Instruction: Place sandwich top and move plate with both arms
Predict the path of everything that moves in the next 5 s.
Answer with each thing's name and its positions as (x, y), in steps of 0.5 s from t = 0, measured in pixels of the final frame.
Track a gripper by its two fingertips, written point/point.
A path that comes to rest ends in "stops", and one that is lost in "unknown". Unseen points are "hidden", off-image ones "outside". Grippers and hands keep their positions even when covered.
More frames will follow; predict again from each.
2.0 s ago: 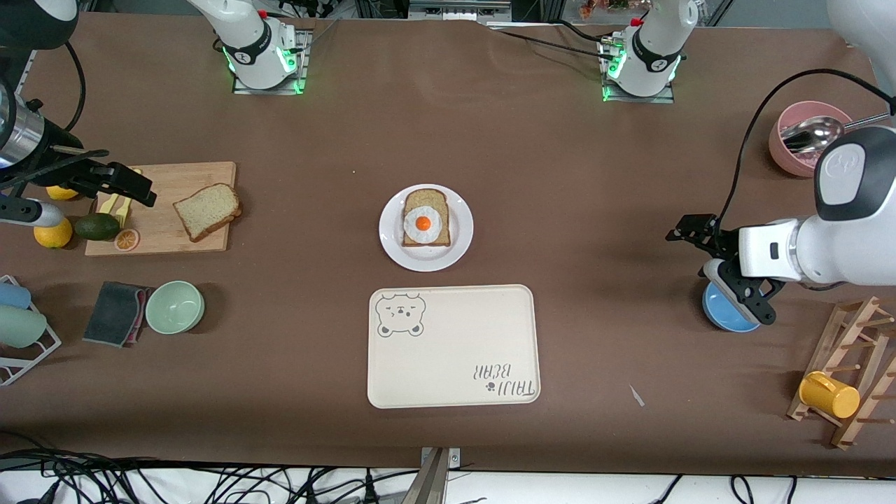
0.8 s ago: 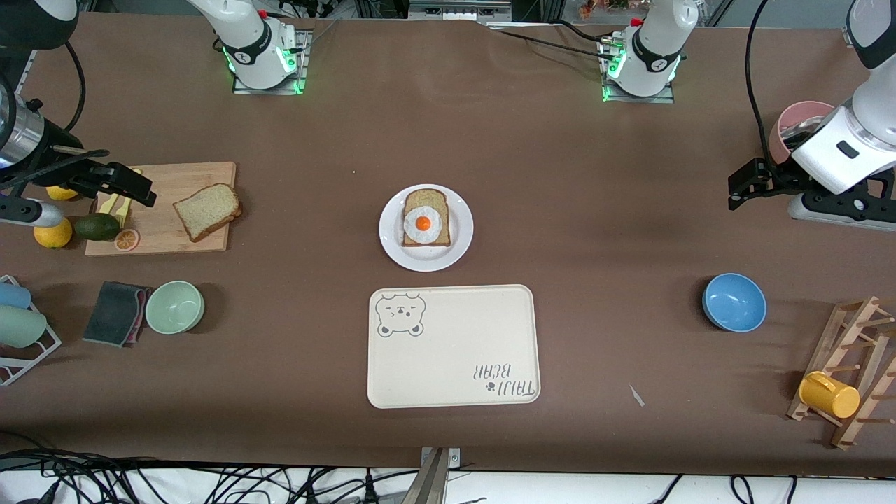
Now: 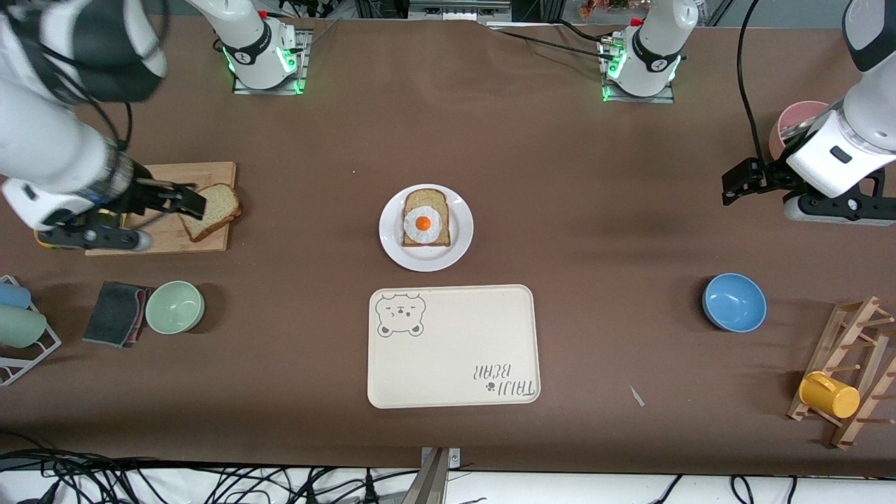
plain bread slice: (207, 211) (207, 211) hidden (207, 211) (207, 211) (203, 211) (207, 209) (240, 206) (312, 210) (384, 213) (413, 209)
robot's right gripper: (147, 211)/(199, 216) (191, 223)/(238, 228) (223, 212)/(262, 221) (216, 205)/(248, 213) (216, 203)/(246, 211) (227, 204)/(236, 207) (222, 202)/(226, 203) (269, 190)/(271, 191) (362, 195)/(364, 196) (432, 197)/(435, 198) (434, 187)/(436, 187)

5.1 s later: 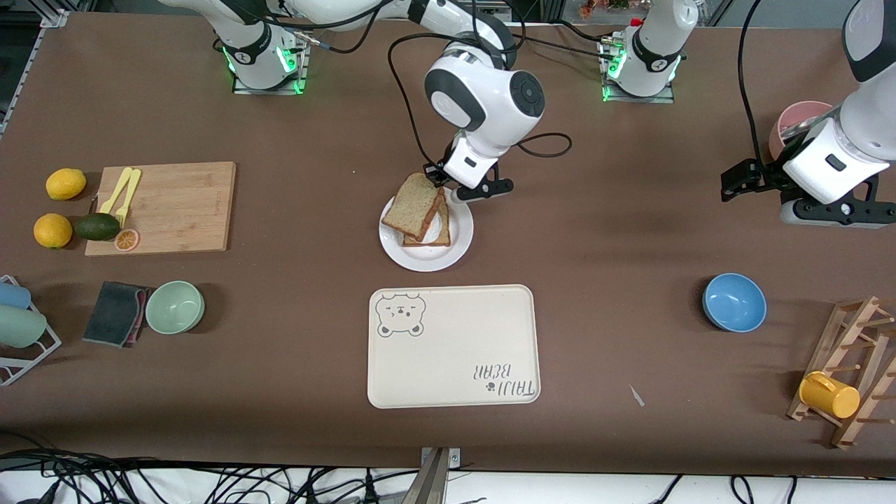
plain bread slice: (413, 206) (426, 219) stops
robot's left gripper: (724, 196)/(779, 199) (724, 196)/(779, 199) (724, 196)/(779, 199) (724, 196)/(779, 199) (724, 196)/(779, 199) (724, 196)/(779, 199) (723, 196)/(778, 199) (716, 198)/(770, 201) (630, 196)/(672, 205) (546, 229)/(578, 235) (495, 233)/(517, 240)
robot's right gripper: (435, 184)/(437, 184) (437, 193)/(438, 192) (436, 197)/(437, 196) (429, 195)/(434, 191) (420, 195)/(447, 181) (348, 217)/(394, 208) (268, 233)/(319, 235) (195, 216)/(251, 225) (131, 202)/(184, 213) (112, 178)/(165, 189) (108, 163)/(160, 174)

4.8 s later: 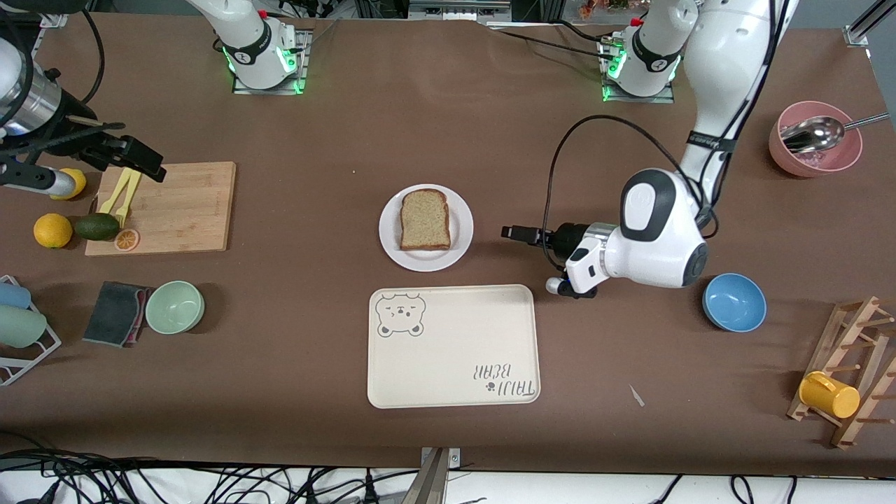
plain bread slice: (424, 220) (424, 220) (424, 220) (424, 220) (424, 220) (424, 219) (424, 222) (424, 230) (424, 238) (436, 273) (469, 322)
white round plate: (426, 227) (426, 227) (426, 227) (426, 227) (426, 227) (426, 227) (425, 231) (425, 239) (424, 246) (436, 280) (468, 328)
toast with fried egg: (426, 220) (426, 220) (426, 220) (426, 220) (426, 220) (426, 219) (426, 222) (426, 230) (426, 238) (436, 272) (468, 319)
robot's left gripper: (502, 231)/(529, 237) (483, 234)/(499, 241) (473, 223)/(484, 232) (461, 223)/(471, 231) (462, 227)/(469, 233) (464, 230)/(465, 231) (463, 230)/(464, 231) (463, 234)/(464, 234) (464, 240)/(464, 241) (471, 272)/(471, 273) (510, 315)/(510, 316)
robot's right gripper: (108, 166)/(160, 177) (112, 171)/(164, 181) (101, 179)/(153, 187) (105, 171)/(156, 179) (107, 167)/(158, 175) (92, 165)/(143, 175) (68, 158)/(119, 171) (62, 155)/(114, 168) (48, 150)/(100, 164) stops

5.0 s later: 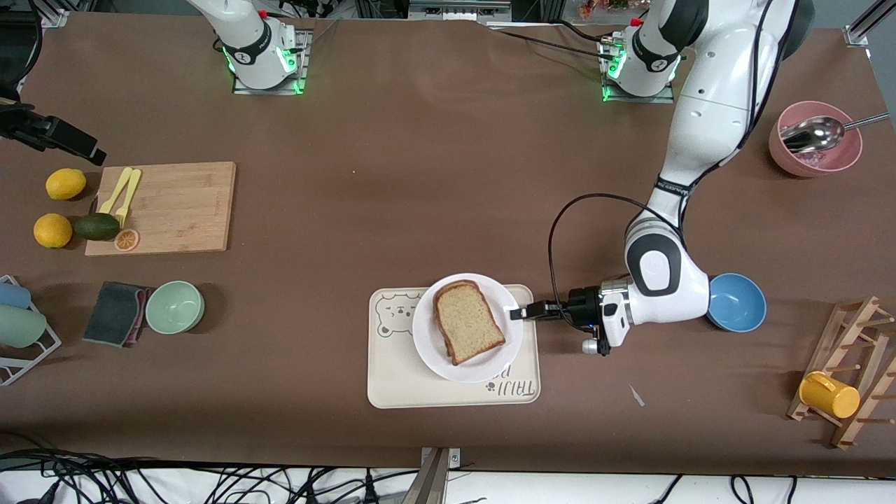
plain bread slice: (469, 322) (461, 349) (452, 354) stops
white round plate: (468, 328) (461, 353) (452, 358) stops
toast with fried egg: (468, 319) (460, 346) (451, 351) stops
robot's left gripper: (510, 315)/(510, 315) (500, 338)/(500, 338) (490, 341)/(491, 342) (490, 342)/(496, 342) (496, 340)/(516, 345) (519, 340)/(546, 350) (581, 327)/(615, 344) (659, 286)/(704, 305) (709, 227)/(761, 240) (751, 180)/(805, 186) (722, 170)/(779, 173)

